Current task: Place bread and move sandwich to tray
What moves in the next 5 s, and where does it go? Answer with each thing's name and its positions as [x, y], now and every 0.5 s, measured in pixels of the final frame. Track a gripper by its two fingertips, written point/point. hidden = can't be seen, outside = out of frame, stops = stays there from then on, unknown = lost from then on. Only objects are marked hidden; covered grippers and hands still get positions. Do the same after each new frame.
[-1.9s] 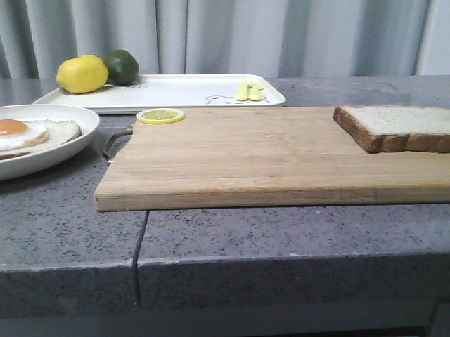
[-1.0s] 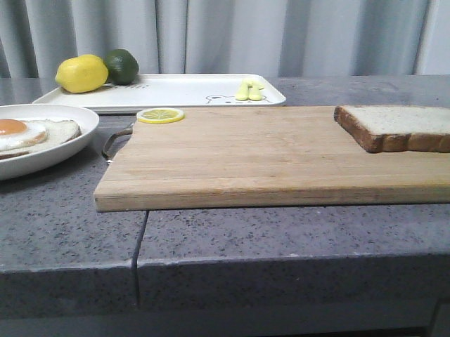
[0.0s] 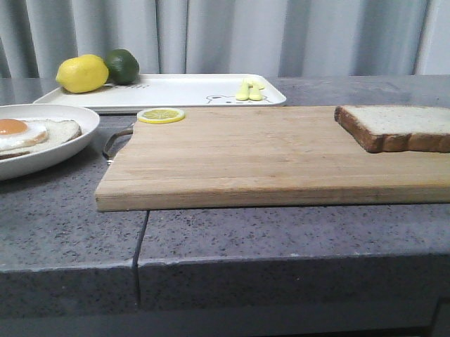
white bread slice: [399, 128] [399, 128] [399, 128] [399, 128] [399, 128] [399, 128] [399, 128] [399, 128] [397, 127] [365, 95] [312, 44]

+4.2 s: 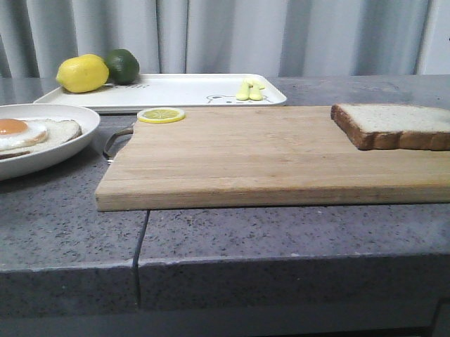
white bread slice: [396, 126] [344, 75] [292, 23] hidden [69, 38] [34, 84] [31, 96] [27, 107] [29, 112] [31, 117] [34, 122]
robot's right gripper: outside outside outside outside [136, 19]/[140, 27] [83, 78]/[88, 84] [72, 91]/[77, 97] [70, 94]/[75, 101] [61, 80]/[85, 110] [79, 6]/[108, 39] outside

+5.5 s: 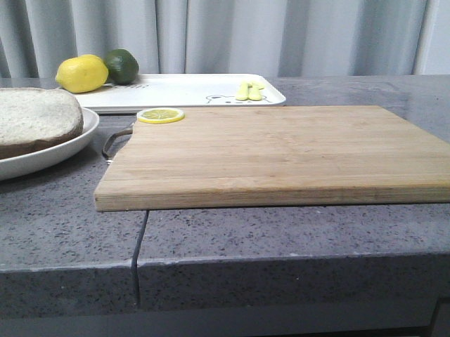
white bread slice: [34, 122] [34, 122] [34, 122] [34, 122] [34, 122] [33, 122] [33, 120] [44, 93] [60, 7] [98, 6] [149, 33]
round white plate: [37, 141] [37, 141] [37, 141] [37, 141] [37, 141] [36, 141] [35, 139] [44, 112] [60, 21] [96, 15] [141, 50]
robot's left gripper: outside outside outside outside outside outside outside outside outside [55, 23]/[56, 21] [99, 62]/[100, 61]

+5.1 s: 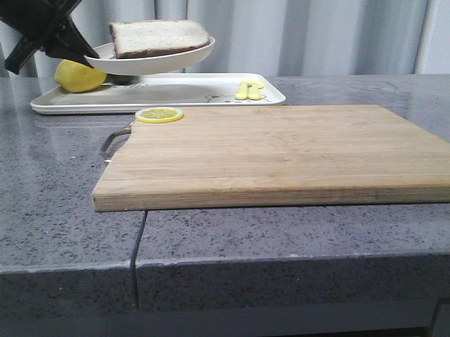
white bread slice: [160, 39] [170, 62] [172, 73] stops
round white plate: [150, 57] [160, 78] [162, 88] stops
robot's left gripper: [103, 64]/[104, 63] [116, 85]/[117, 85] [117, 93]/[118, 92] [116, 93]/[120, 90] [106, 79]/[118, 69] outside outside outside outside outside outside

